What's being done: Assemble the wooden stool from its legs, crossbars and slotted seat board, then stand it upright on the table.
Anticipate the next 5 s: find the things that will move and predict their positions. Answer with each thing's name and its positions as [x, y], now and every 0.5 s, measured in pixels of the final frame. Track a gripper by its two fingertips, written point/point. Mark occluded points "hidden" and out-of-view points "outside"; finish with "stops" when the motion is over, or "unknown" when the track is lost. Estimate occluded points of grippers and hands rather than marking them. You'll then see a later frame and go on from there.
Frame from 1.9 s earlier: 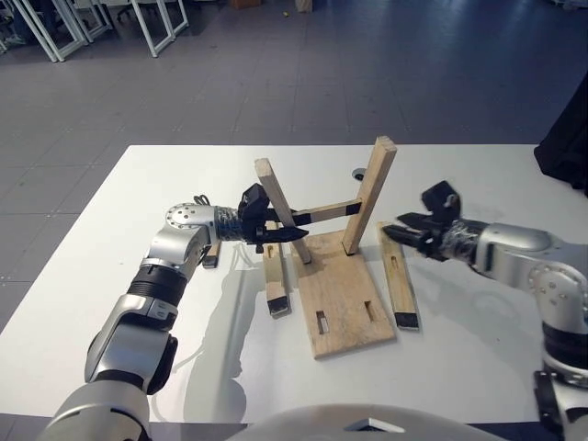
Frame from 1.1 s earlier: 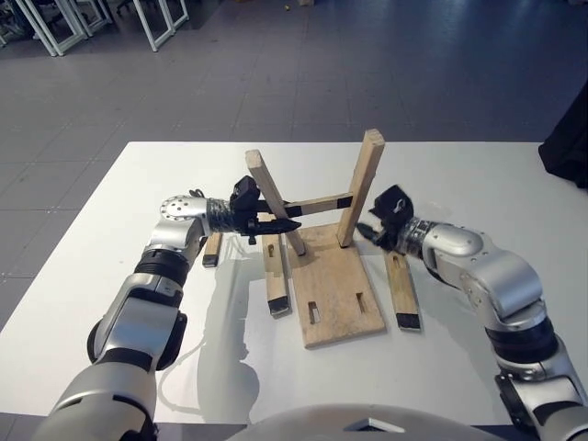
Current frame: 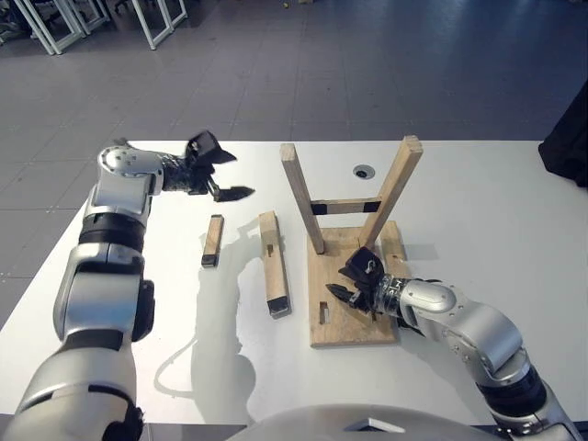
short wooden crossbar with black ends: [213, 242] [213, 242] [213, 242] [212, 243] [209, 172] [264, 124] [332, 130] [359, 146] [386, 162] [411, 196] [418, 233]
left gripper: [237, 159]/[254, 191] [175, 243]/[210, 241] [191, 259]/[223, 257] [197, 259]/[221, 257] [195, 198]/[221, 198] [245, 156]/[271, 161] [286, 161]/[311, 169] [256, 178]/[285, 182] [226, 196]/[260, 195] [202, 214]/[239, 209] [195, 225]/[230, 218]
right gripper: [325, 285]/[338, 271] [330, 260]/[345, 248] [327, 258]/[342, 246] [326, 257]/[340, 246] [315, 218]/[339, 208] [305, 147]/[330, 141] [312, 107]/[333, 104] [341, 118]/[363, 115] [370, 129]/[392, 126] [400, 163]/[421, 164] [415, 208]/[433, 211]

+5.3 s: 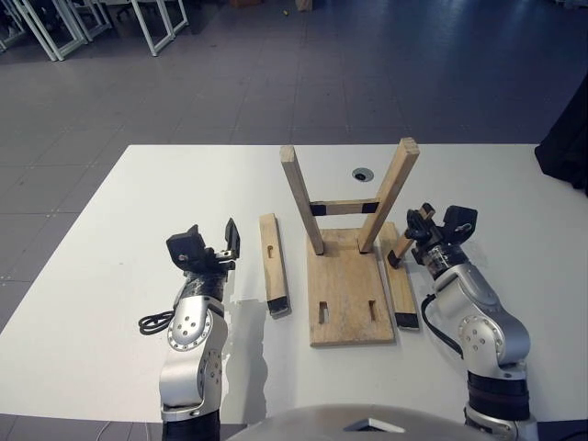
short wooden crossbar with black ends: [411, 235] [414, 239] [427, 233] [445, 233] [446, 234] [446, 228] [446, 223] [447, 221] [447, 221] [443, 222] [470, 134]
slotted wooden leg with black tip: [399, 275] [400, 277] [420, 266] [431, 263] [432, 263] [434, 259] [437, 255] [437, 255] [437, 255] [433, 253] [440, 164]
left gripper: [197, 224]/[231, 218] [197, 225]/[231, 218] [198, 226]/[232, 219] [199, 228]/[233, 220] [201, 223]/[235, 217] [202, 222]/[236, 216] [202, 222]/[236, 215] [203, 222]/[237, 215] [198, 231]/[232, 223] [206, 237]/[238, 229] [247, 208]/[273, 208]
right gripper: [409, 211]/[425, 212] [413, 215]/[429, 215] [423, 211]/[437, 211] [441, 211]/[456, 212] [442, 212]/[457, 213] [450, 162]/[480, 158] [459, 112]/[503, 104] [432, 161]/[465, 154] [426, 237]/[461, 232] [422, 278]/[454, 276] [433, 202]/[462, 202]

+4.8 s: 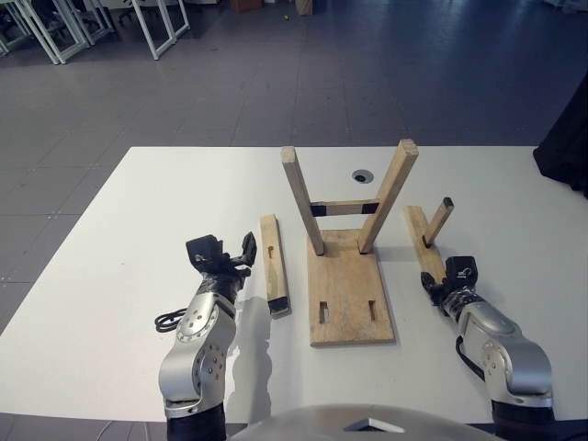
wooden stool seat with two-leg frame: [352, 252] [352, 252] [352, 252] [352, 252] [352, 252] [352, 252] [352, 252] [351, 251] [347, 250] [343, 245] [336, 232]
short wooden crossbar with black ends: [437, 222] [519, 1] [406, 38] [352, 79] [336, 100] [329, 178] [346, 261] [348, 276] [351, 284] [352, 286] [347, 269]
slotted wooden leg with black tip: [427, 252] [459, 32] [303, 89] [235, 132] [231, 144] [241, 195] [268, 259] [281, 275] [287, 277] [292, 276] [289, 262]
left gripper: [220, 239]/[251, 232] [286, 162]/[306, 172] [308, 140]/[286, 143] [320, 138]/[300, 135] [298, 142]/[296, 146] [290, 187]/[302, 206] [321, 250]/[325, 282] [325, 266]/[329, 295] [329, 271]/[332, 300] [331, 270]/[333, 300] [324, 248]/[327, 284]
right gripper: [424, 273]/[447, 271] [447, 96]/[484, 99] [358, 182]/[384, 166] [311, 233]/[330, 206] [326, 225]/[342, 199] [359, 243]/[376, 218] [367, 286]/[391, 260] [367, 296]/[390, 268] [366, 303]/[389, 273] [364, 309]/[388, 278] [363, 311]/[387, 280]

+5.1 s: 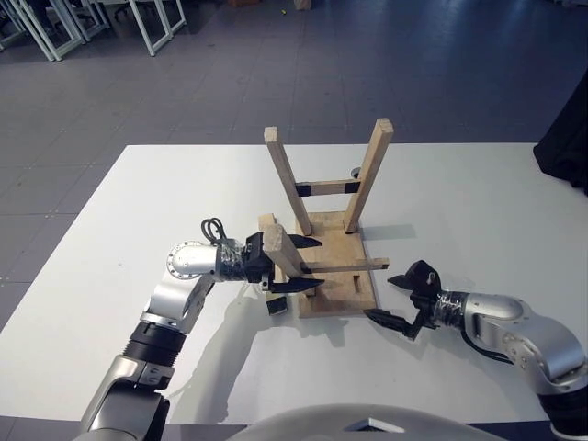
slotted wooden leg with black tip: [274, 264] [274, 264] [274, 264] [276, 262] [268, 262] [257, 256] [236, 171] [258, 55] [348, 69] [367, 86] [392, 108]
left gripper: [322, 243]/[325, 281] [269, 261]/[291, 303] [230, 278]/[269, 282] [253, 275]/[288, 273] [251, 286]/[283, 285] [241, 277]/[263, 275] [232, 205]/[239, 204] [252, 109]/[248, 113] [299, 129]/[319, 141] [304, 137]/[321, 150] [267, 134]/[286, 135]
right gripper: [363, 311]/[387, 280] [364, 313]/[390, 285] [365, 311]/[396, 288] [360, 307]/[392, 285] [357, 305]/[390, 284] [377, 281]/[413, 263] [388, 188]/[422, 178] [357, 76]/[378, 86] [322, 68]/[338, 102] [315, 91]/[332, 107] [343, 119]/[357, 129]

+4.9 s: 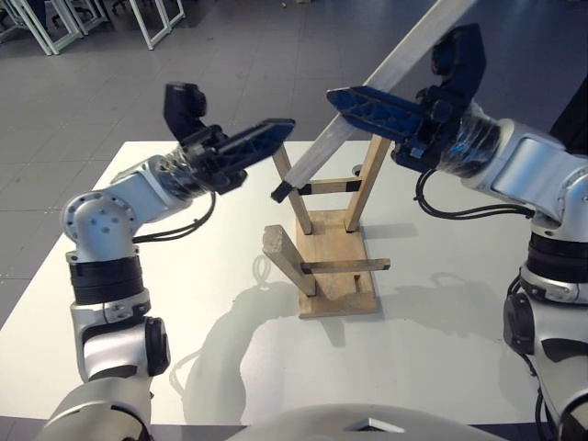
wooden stool seat with two-leg frame: [334, 230] [334, 230] [334, 230] [334, 229] [334, 227] [338, 220] [351, 208] [365, 196] stops
short wooden crossbar with black ends: [345, 266] [345, 266] [345, 266] [346, 264] [345, 261] [339, 248] [344, 229] [348, 210] stops
slotted wooden leg with black tip: [288, 259] [288, 259] [288, 259] [290, 257] [288, 253] [286, 235] [297, 212] [308, 189] stops
slotted wooden leg with black tip: [379, 85] [445, 201] [432, 248] [424, 260] [415, 260] [395, 246] [393, 232] [391, 217] stops
left gripper: [279, 120]/[296, 123] [219, 188]/[247, 185] [224, 208]/[255, 208] [231, 212]/[261, 213] [230, 212]/[260, 213] [223, 213]/[254, 213] [269, 175]/[300, 176] [314, 136]/[346, 138] [344, 164]/[371, 167] [298, 125]/[331, 127] [301, 71]/[330, 73]
right gripper: [327, 94]/[344, 109] [405, 219]/[413, 206] [385, 267]/[388, 244] [379, 279]/[379, 252] [373, 281]/[374, 254] [358, 269]/[367, 243] [359, 252]/[370, 231] [359, 235]/[374, 218] stops

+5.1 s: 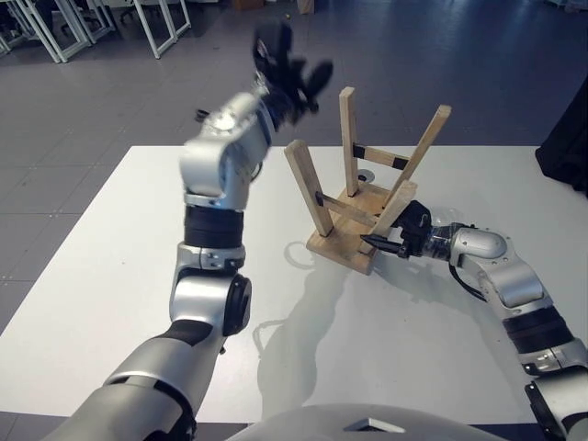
wooden stool seat with two-leg frame: [367, 196] [363, 196] [366, 201] [367, 201] [377, 195] [374, 198] [371, 200] [373, 194] [373, 194] [370, 197] [354, 218]
short wooden crossbar with black ends: [349, 210] [348, 214] [349, 221] [348, 219] [347, 209] [337, 192] [324, 170] [325, 173] [326, 174] [322, 178] [299, 198]
slotted wooden leg with black tip: [310, 186] [307, 192] [307, 198] [306, 195] [312, 182] [307, 180] [306, 184] [316, 195] [319, 197] [316, 202] [292, 224]
slotted wooden leg with black tip: [389, 217] [391, 219] [395, 227] [391, 225] [385, 218] [368, 187] [336, 146] [325, 149] [324, 149] [318, 154] [296, 174]
left gripper: [304, 60]/[332, 62] [256, 97]/[278, 92] [205, 150]/[229, 147] [211, 214]/[239, 212] [210, 205]/[239, 204] [202, 213]/[231, 210] [214, 201]/[239, 203] [254, 183]/[272, 194] [286, 172]/[303, 188] [307, 166]/[322, 187] [280, 184]/[292, 207]
right gripper: [360, 237]/[375, 219] [372, 245]/[383, 223] [430, 221]/[438, 194] [462, 29]/[496, 25] [385, 143]/[412, 138] [379, 193]/[401, 176] [350, 198]/[372, 178] [378, 207]/[398, 187] [387, 245]/[400, 224] [403, 267]/[410, 246] [446, 230]/[450, 209]

